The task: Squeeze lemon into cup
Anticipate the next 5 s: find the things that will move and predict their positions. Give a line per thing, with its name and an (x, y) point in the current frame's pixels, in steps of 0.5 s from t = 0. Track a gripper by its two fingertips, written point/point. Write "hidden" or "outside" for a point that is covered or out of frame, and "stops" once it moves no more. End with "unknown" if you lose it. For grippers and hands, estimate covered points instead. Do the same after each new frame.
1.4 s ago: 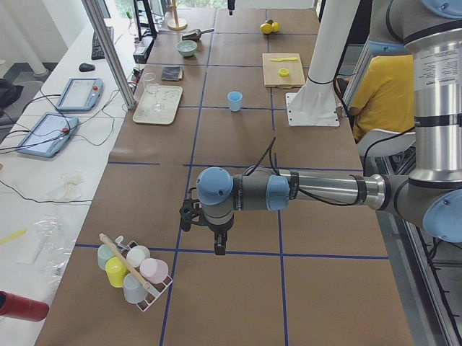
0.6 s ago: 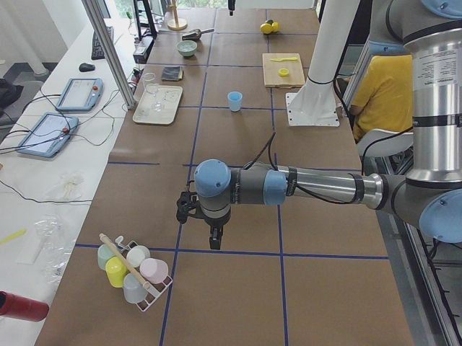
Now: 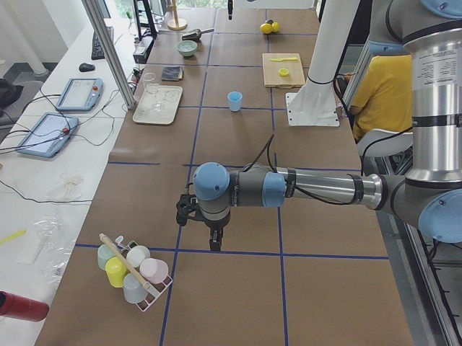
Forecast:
robot's left gripper: (218, 246)/(221, 219) (217, 241)/(220, 215) (212, 238)/(217, 212) (210, 235)/(216, 210) (211, 233)/(217, 207) (213, 232)/(219, 206) (213, 231)/(220, 206) (215, 229)/(222, 203) (216, 227)/(222, 201) stops
robot's right gripper: (230, 21)/(230, 16) (238, 31)/(238, 26) (256, 52)/(256, 47) (279, 68)/(279, 62) (283, 71)/(283, 64) (283, 73)/(284, 65) (284, 75)/(284, 68) (284, 76)/(284, 69) (283, 76)/(283, 71) (281, 74)/(282, 71) (278, 70)/(279, 67)

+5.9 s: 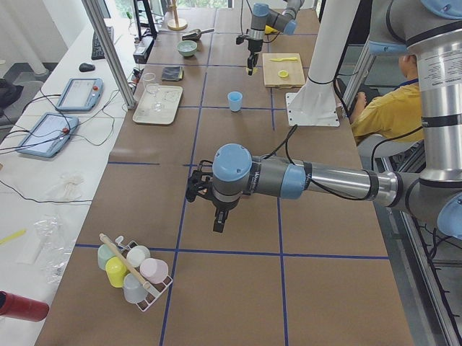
yellow lemon slice: (255, 71) (245, 79) (235, 86) hidden hidden hidden hidden hidden hidden hidden hidden
robot's left gripper: (219, 227)/(225, 201) (219, 227)/(226, 202) (221, 228)/(227, 203) (222, 229)/(228, 203) (222, 228)/(228, 203) (216, 212)/(225, 188) (210, 203)/(215, 181) (210, 200)/(214, 181) (213, 202)/(217, 185) (216, 200)/(219, 187) (217, 191)/(218, 186)
robot's right gripper: (250, 76)/(251, 75) (233, 87)/(236, 85) (231, 93)/(234, 90) (236, 97)/(240, 93) (233, 96)/(237, 92) (229, 79)/(235, 75) (228, 56)/(232, 51) (229, 46)/(231, 40) stops

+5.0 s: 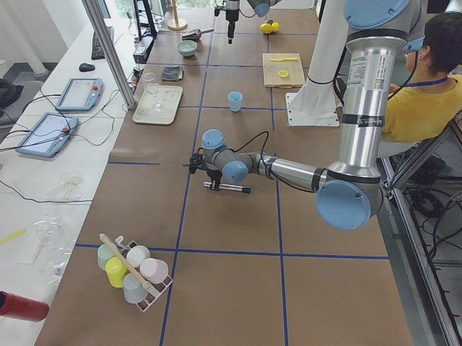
steel muddler with black tip: (227, 187) (223, 150) (220, 113) (218, 81) (221, 67) (224, 69) (226, 71) (227, 74) (227, 78) (228, 83) (229, 86)
robot's left gripper: (217, 191)/(218, 186) (215, 172)/(217, 167) (211, 115)/(214, 111) (210, 77)/(213, 73) (213, 63)/(216, 60) (216, 59)/(219, 56) (221, 66)/(224, 63) (220, 68)/(224, 64) (220, 73)/(223, 69) (222, 78)/(225, 75) (224, 82)/(227, 79)
robot's right gripper: (230, 45)/(231, 40) (230, 44)/(232, 39) (232, 43)/(234, 38) (232, 40)/(234, 35) (231, 34)/(234, 29) stops

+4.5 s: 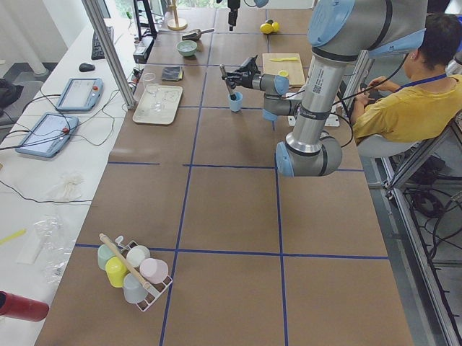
steel muddler with black tip: (228, 83) (229, 85) (230, 88) (226, 84) (219, 79) (213, 74) (205, 93) (205, 122) (212, 151) (219, 179) (223, 193)
robot's left gripper: (222, 78)/(225, 74) (224, 82)/(226, 79) (224, 83)/(227, 80) (226, 73)/(229, 70) (225, 52)/(228, 50) (211, 60)/(214, 59) (194, 84)/(198, 82) (195, 139)/(198, 135) (209, 180)/(210, 175) (212, 196)/(213, 191) (212, 198)/(213, 193)

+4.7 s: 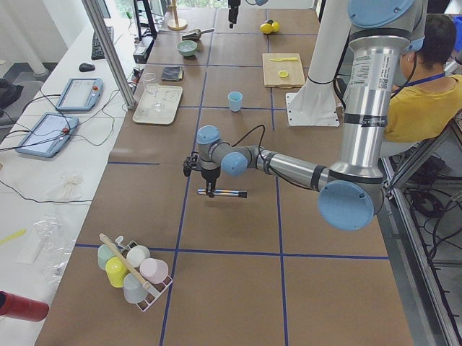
robot's left gripper: (212, 197)/(213, 192) (212, 198)/(213, 193) (212, 198)/(213, 193) (215, 197)/(216, 193) (216, 198)/(217, 193) (215, 199)/(217, 190) (210, 184)/(213, 174) (186, 193)/(196, 174) (193, 233)/(203, 211) (208, 242)/(215, 218) (212, 243)/(215, 218)
robot's right gripper: (231, 29)/(234, 25) (231, 29)/(234, 25) (231, 29)/(234, 25) (231, 29)/(234, 25) (231, 29)/(234, 25) (231, 29)/(234, 25) (228, 25)/(231, 21) (228, 18)/(228, 14) (231, 14)/(231, 8) stops

